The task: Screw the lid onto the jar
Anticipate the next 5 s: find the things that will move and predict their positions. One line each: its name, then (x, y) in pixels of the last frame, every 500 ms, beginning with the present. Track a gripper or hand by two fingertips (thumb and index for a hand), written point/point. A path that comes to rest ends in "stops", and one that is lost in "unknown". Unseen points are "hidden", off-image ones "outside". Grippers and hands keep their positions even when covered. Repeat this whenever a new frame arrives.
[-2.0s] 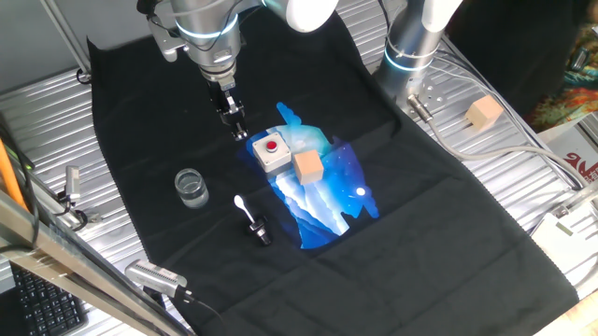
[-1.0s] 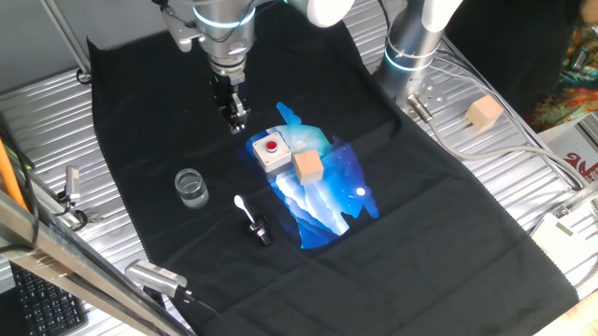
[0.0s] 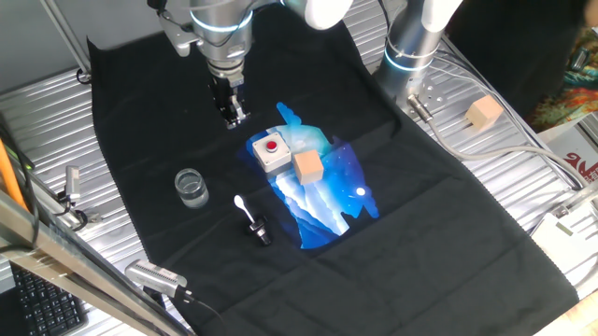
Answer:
gripper: (231, 125)/(231, 125) (231, 135)/(231, 135) (234, 133)/(234, 133) (236, 132)/(236, 132) (237, 137)/(237, 137) (240, 171)/(240, 171) (233, 183)/(233, 183) (229, 193)/(229, 193) (227, 199)/(227, 199) stops

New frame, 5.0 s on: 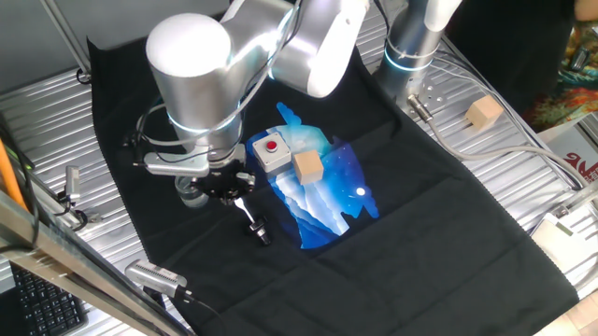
gripper: (227, 201)/(227, 201) (227, 200)/(227, 200) (227, 200)/(227, 200) (228, 201)/(228, 201) (231, 206)/(231, 206) (238, 213)/(238, 213) (253, 223)/(253, 223) (282, 237)/(282, 237) (293, 231)/(293, 231) (290, 236)/(290, 236) (282, 242)/(282, 242)

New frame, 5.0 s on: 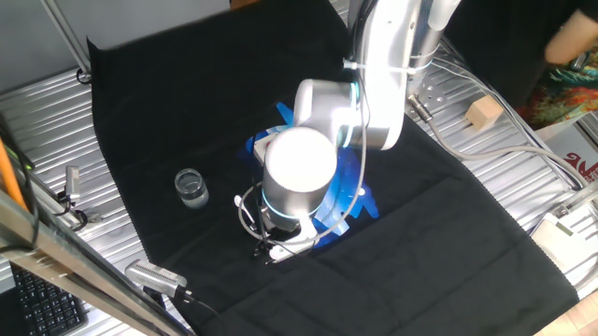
gripper: (281, 241)/(281, 241) (278, 241)/(278, 241) (271, 240)/(271, 240) (267, 243)/(267, 243) (264, 240)/(264, 240) (263, 239)/(263, 239) (262, 239)/(262, 239) (263, 239)/(262, 239) (266, 237)/(259, 241) (272, 234)/(253, 244) (274, 234)/(252, 245)

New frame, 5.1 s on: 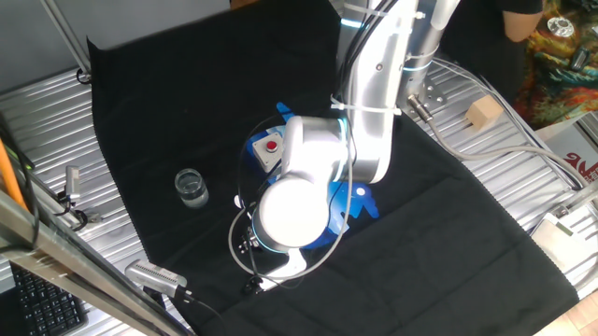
human hand: outside outside outside (547, 21)/(552, 30) (544, 50)/(544, 60) (549, 64)/(548, 76) (563, 53)/(563, 64) (582, 27)/(584, 39) (592, 13)/(595, 24) (587, 18)/(587, 30) outside

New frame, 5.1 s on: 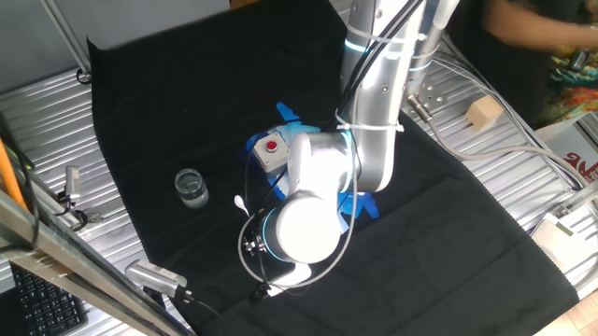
gripper: (269, 234)/(255, 241) (269, 234)/(255, 240) (267, 235)/(258, 239) (266, 235)/(258, 239) (263, 232)/(255, 235) (259, 225)/(251, 229) (255, 222)/(246, 226) (248, 221)/(239, 225) (246, 219)/(237, 222) (243, 212)/(235, 216) (242, 209)/(233, 213)

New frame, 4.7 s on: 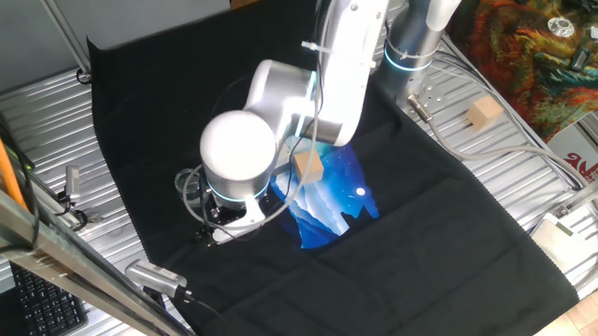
black lid with white spoon: hidden hidden hidden hidden (235, 204) (235, 204) (234, 203) (233, 203) (233, 204) (225, 212) (218, 219)
gripper: (243, 211)/(234, 215) (242, 209)/(233, 213) (241, 210)/(231, 214) (240, 209)/(231, 212) (240, 208)/(231, 212) (240, 209)/(231, 212) (241, 208)/(231, 211) (241, 209)/(232, 211) (240, 210)/(231, 212) (232, 219)/(223, 222) (224, 226)/(215, 229)

